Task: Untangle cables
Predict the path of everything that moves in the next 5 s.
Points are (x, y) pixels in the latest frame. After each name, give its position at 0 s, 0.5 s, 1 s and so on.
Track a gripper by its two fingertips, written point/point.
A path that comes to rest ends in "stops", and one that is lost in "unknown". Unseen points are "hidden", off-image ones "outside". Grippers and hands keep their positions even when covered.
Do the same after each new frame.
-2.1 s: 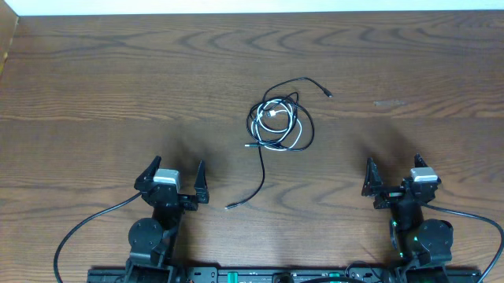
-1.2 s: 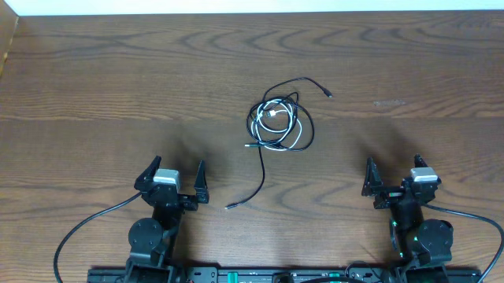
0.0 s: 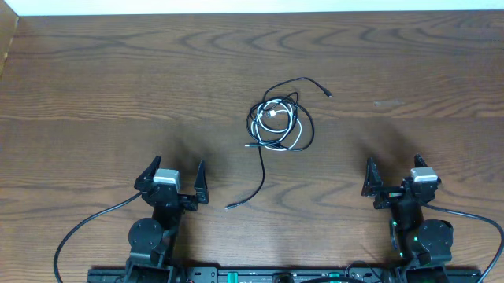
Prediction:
robot's left gripper: (162, 159)/(202, 163) (162, 159)/(202, 163) (165, 168)/(203, 169) (171, 173)/(210, 172) (170, 174)/(210, 171) (173, 166)/(213, 161) (172, 168)/(213, 161) (176, 153)/(215, 146) (175, 156)/(215, 149) (175, 155)/(215, 148) (176, 149)/(216, 142)
robot's right gripper: (370, 159)/(414, 157) (372, 158)/(415, 156) (375, 158)/(418, 158) (374, 168)/(417, 168) (369, 163)/(412, 164) (369, 149)/(414, 149) (361, 153)/(404, 151) stops

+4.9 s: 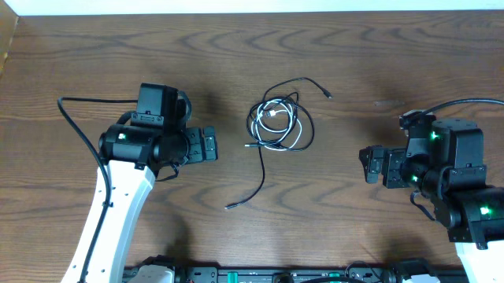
black cable: (279, 127) (279, 127) (279, 127) (279, 127) (279, 127) (280, 135) (287, 136) (285, 151) (283, 158) stops
white cable: (276, 124) (276, 124) (276, 124) (276, 124) (276, 124) (279, 133) (293, 123) (295, 135) (295, 141) (293, 143) (292, 145)
robot's left gripper: (176, 153)/(215, 145) (186, 133)/(226, 129) (203, 103)/(242, 102) (219, 103)/(254, 100) (239, 120)/(265, 119) (259, 127)/(261, 127) (288, 114)/(289, 114) (297, 131)/(299, 131) (294, 138)/(295, 138) stops
robot's right gripper: (362, 153)/(405, 151) (363, 150)/(406, 149) (363, 149)/(407, 148) (363, 149)/(407, 148) (363, 149)/(407, 148) (363, 149)/(407, 147) (346, 129)/(385, 126) (326, 133)/(350, 129) (304, 130)/(328, 122) (293, 138)/(316, 123) (296, 142)/(313, 130)

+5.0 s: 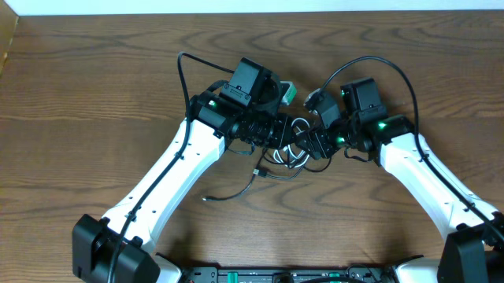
black cable: (282, 159) (288, 156) (292, 153) (294, 146) (319, 154) (320, 164) (316, 172) (321, 175) (313, 167) (308, 156) (309, 156)
white cable: (292, 145) (293, 147) (293, 148) (288, 150) (283, 150) (271, 151) (275, 150) (291, 147) (285, 140) (282, 131) (282, 133)
robot's left gripper: (293, 139)/(295, 139) (285, 138)/(287, 138) (255, 139)/(257, 139) (250, 143)/(251, 143) (240, 152)/(242, 152) (229, 132)/(231, 131) (289, 126)/(290, 126) (303, 124)/(304, 124) (302, 98)/(303, 98) (295, 103)/(296, 104) (282, 101)/(283, 101)
robot's right gripper: (296, 142)/(313, 130) (310, 138)/(310, 138) (316, 139)/(316, 139) (324, 127)/(324, 127) (383, 145)/(383, 145) (428, 158)/(431, 159) (349, 132)/(361, 134) (305, 146)/(315, 142) (301, 151)/(307, 148) (304, 148)/(312, 145) (296, 147)/(305, 143)

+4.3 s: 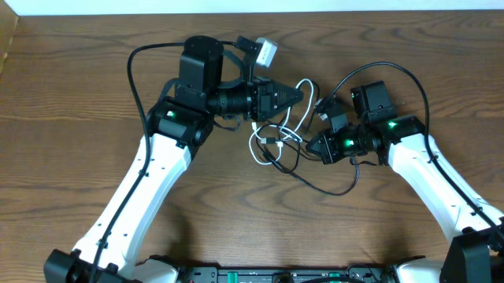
black cable: (308, 156) (308, 156) (309, 156) (310, 156) (306, 155) (297, 155) (286, 153) (292, 153) (308, 158) (301, 166) (297, 171)
white cable: (282, 130) (282, 132) (282, 134) (282, 136) (277, 139) (261, 151) (247, 160) (259, 155) (284, 147) (279, 154) (275, 160)
robot's left gripper: (301, 95)/(302, 95) (283, 105)/(284, 105) (292, 96)/(293, 95) (296, 99)/(297, 99) (297, 95)/(298, 94) (264, 124)/(265, 123) (219, 132)/(220, 131) (297, 113)/(298, 113) (297, 121)/(298, 121) (227, 137)/(229, 137) (220, 144)/(221, 144)
robot's right gripper: (307, 148)/(307, 148) (297, 147)/(306, 143) (295, 145)/(304, 140) (296, 140)/(303, 136) (302, 140)/(302, 140) (328, 147)/(328, 147) (359, 141)/(365, 143) (297, 148)/(309, 143) (304, 142)/(304, 142) (334, 147)/(334, 147) (382, 149)/(382, 149)

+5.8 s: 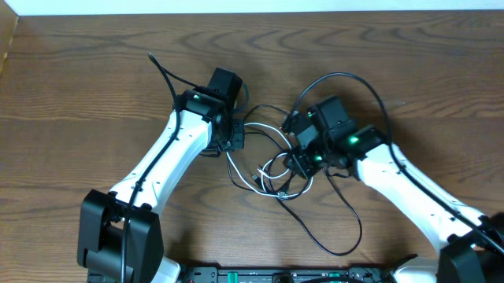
black cable: (296, 174) (296, 174) (298, 170) (298, 170) (298, 170) (299, 169) (300, 167) (302, 167) (302, 168) (302, 164) (306, 160)
white cable: (273, 164) (273, 164) (274, 163) (274, 163) (273, 163) (277, 161) (276, 158) (287, 160) (285, 142) (289, 132) (301, 124)
robot's left gripper: (228, 145)/(229, 145) (228, 145)/(229, 145) (228, 145)/(229, 145) (228, 145)/(229, 145) (228, 145)/(229, 145) (228, 145)/(229, 145) (228, 145)/(229, 145) (265, 138)/(266, 138) (284, 107)/(285, 107) (294, 99)/(295, 100) (300, 78)/(301, 79)
robot's right gripper: (285, 164)/(294, 157) (296, 165)/(305, 159) (301, 160)/(313, 155) (302, 165)/(313, 160) (309, 166)/(309, 166) (336, 148)/(336, 148) (401, 154)/(401, 154) (324, 142)/(333, 141) (300, 135)/(317, 126) (288, 133)/(302, 125) (310, 150)/(317, 148)

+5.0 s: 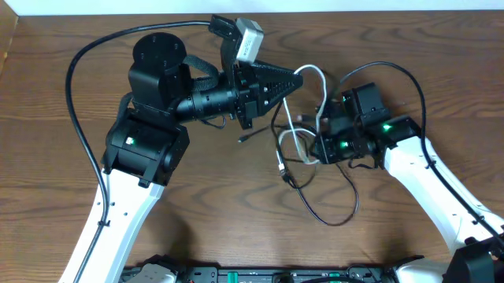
black cable: (306, 160) (326, 155) (311, 162) (294, 169) (294, 169) (293, 169) (306, 164) (319, 145) (328, 126) (332, 126) (335, 126)
white cable: (301, 124) (299, 108) (290, 125) (289, 157) (291, 160) (291, 160) (291, 158) (290, 147) (302, 136) (315, 134) (324, 132)
robot's left gripper: (300, 78)/(301, 79) (273, 70)/(274, 70) (234, 64)/(243, 66) (213, 96)/(242, 92) (236, 137)/(268, 139) (258, 152)/(288, 157) (260, 154)/(289, 160) (260, 153)/(290, 158) (260, 152)/(290, 158) (261, 152)/(290, 157) (290, 135)/(318, 139)
robot's right gripper: (310, 150)/(317, 148) (372, 141)/(391, 146) (369, 131)/(385, 136) (342, 139)/(358, 140) (340, 158)/(357, 160) (337, 166)/(338, 166) (368, 110)/(368, 110) (431, 40)/(431, 40) outside outside outside

